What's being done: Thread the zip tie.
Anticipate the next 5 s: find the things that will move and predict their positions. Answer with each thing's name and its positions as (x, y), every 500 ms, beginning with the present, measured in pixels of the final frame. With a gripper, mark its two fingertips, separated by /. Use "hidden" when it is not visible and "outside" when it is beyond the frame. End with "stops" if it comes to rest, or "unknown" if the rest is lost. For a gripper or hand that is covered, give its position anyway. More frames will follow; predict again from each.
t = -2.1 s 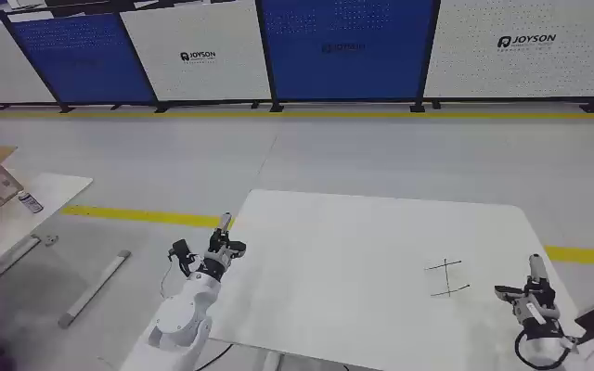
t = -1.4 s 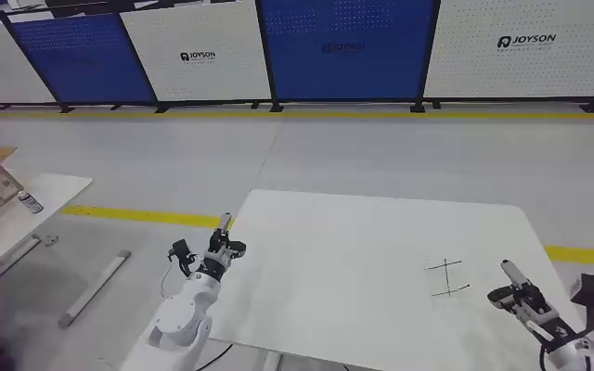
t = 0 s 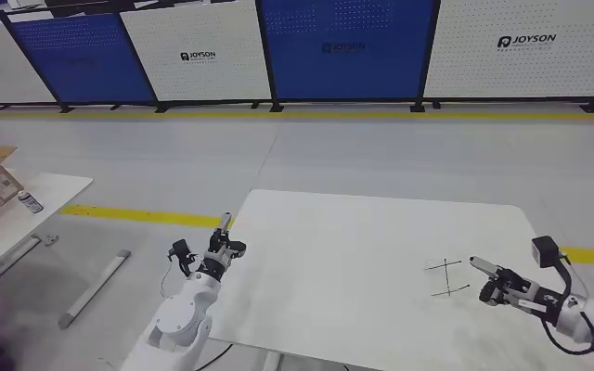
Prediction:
robot's right gripper: (473, 259)/(481, 290) (479, 265)/(504, 296) (461, 265)/(492, 294) (453, 268)/(489, 293) (453, 267)/(490, 292) (457, 273)/(480, 289) (459, 279)/(475, 290) (462, 282)/(473, 289) stops

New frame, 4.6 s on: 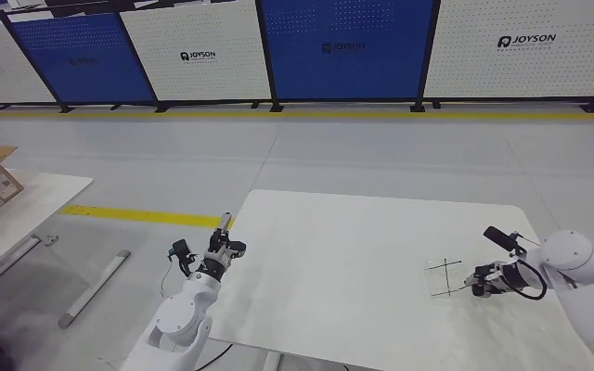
black zip tie: (451, 291) (452, 291) (454, 290) (455, 288) (454, 285) (447, 278) (438, 268) (430, 258) (414, 254) (412, 254) (395, 252)
robot's right gripper: (464, 282)/(473, 288) (463, 282)/(473, 289) (469, 285)/(470, 286) (474, 281)/(475, 282) (475, 282)/(476, 283) (466, 273)/(467, 273) (454, 273)/(454, 273) (453, 272)/(454, 272) (431, 250)/(432, 250) (432, 250)/(432, 250) (419, 245)/(419, 244)

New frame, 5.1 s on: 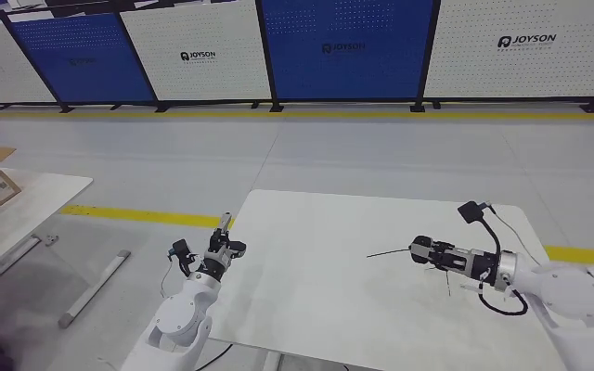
black zip tie: (390, 251) (390, 250) (372, 255) (368, 251) (363, 247) (357, 248) (351, 250) (346, 251) (346, 251) (347, 250) (340, 255)
robot's left gripper: (238, 243)/(227, 212) (238, 243)/(227, 212) (238, 243)/(227, 212) (238, 243)/(227, 212) (238, 243)/(227, 212) (238, 243)/(227, 212) (255, 267)/(255, 228) (257, 265)/(258, 227) (273, 283)/(270, 240) (284, 289)/(281, 243) (300, 291)/(286, 239)
robot's right gripper: (409, 247)/(409, 247) (409, 246)/(409, 246) (389, 249)/(390, 249) (385, 249)/(386, 248) (378, 241)/(378, 240) (362, 244)/(363, 243) (362, 244)/(363, 243) (362, 244)/(363, 243) (362, 244)/(363, 243) (362, 244)/(363, 243) (351, 247)/(352, 246)

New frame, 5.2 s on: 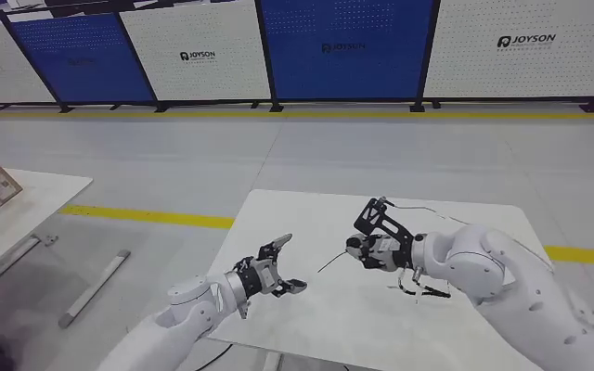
robot's left gripper: (305, 285)/(289, 231) (312, 284)/(292, 229) (328, 299)/(315, 241) (330, 280)/(304, 226) (333, 285)/(308, 230) (342, 295)/(319, 239) (350, 296)/(326, 238) (354, 269)/(343, 247) (349, 266)/(341, 250) (344, 260)/(343, 259) (341, 257)/(341, 256)
robot's right gripper: (346, 250)/(347, 249) (347, 249)/(347, 248) (347, 249)/(347, 248) (348, 251)/(349, 250) (348, 254)/(349, 253) (348, 254)/(349, 253) (348, 254)/(349, 253) (348, 254)/(349, 253) (348, 254)/(349, 253) (348, 254)/(349, 253) (342, 264)/(364, 229)

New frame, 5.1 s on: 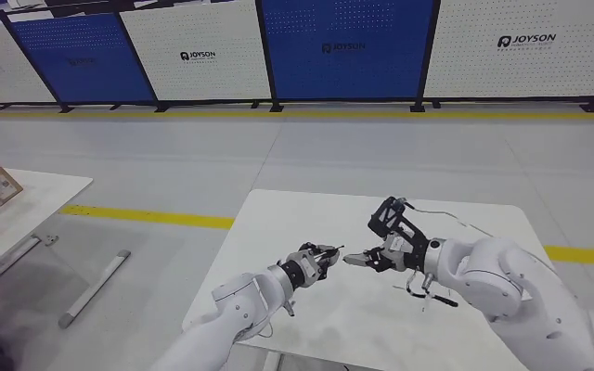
black zip tie: (327, 252) (321, 249) (316, 246) (313, 243) (315, 242) (317, 240) stops
robot's left gripper: (335, 248)/(334, 247) (325, 245)/(324, 244) (317, 234)/(317, 234) (318, 236)/(318, 236) (322, 233)/(322, 233) stops
robot's right gripper: (345, 261)/(373, 223) (356, 258)/(384, 225) (364, 254)/(381, 238) (364, 254)/(378, 245) (378, 247)/(371, 258) (381, 250)/(366, 265) (382, 248)/(361, 272) (359, 242)/(350, 266) (351, 241)/(346, 258) (346, 236)/(343, 252) (342, 239)/(341, 249)

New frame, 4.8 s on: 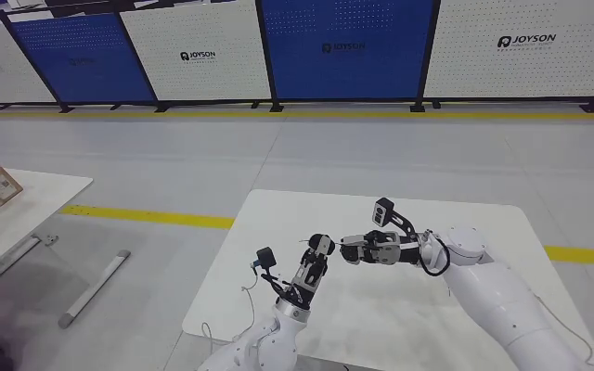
black zip tie: (321, 241) (321, 241) (321, 241) (334, 245) (344, 248) (347, 247) (356, 242) (353, 240) (344, 244) stops
robot's left gripper: (327, 233)/(327, 233) (327, 233)/(327, 233) (327, 233)/(327, 233) (319, 235)/(332, 238) (305, 238)/(328, 224) (306, 240)/(327, 224) (304, 253)/(310, 221) (306, 254)/(314, 224) (331, 264)/(336, 233) (338, 254)/(333, 223) (339, 255)/(336, 224)
robot's right gripper: (342, 238)/(340, 251) (342, 239)/(340, 250) (340, 243)/(340, 243) (346, 241)/(346, 241) (359, 245)/(359, 245) (359, 243)/(359, 243) (370, 242)/(370, 242) (369, 240)/(369, 241) (358, 245)/(358, 245) stops

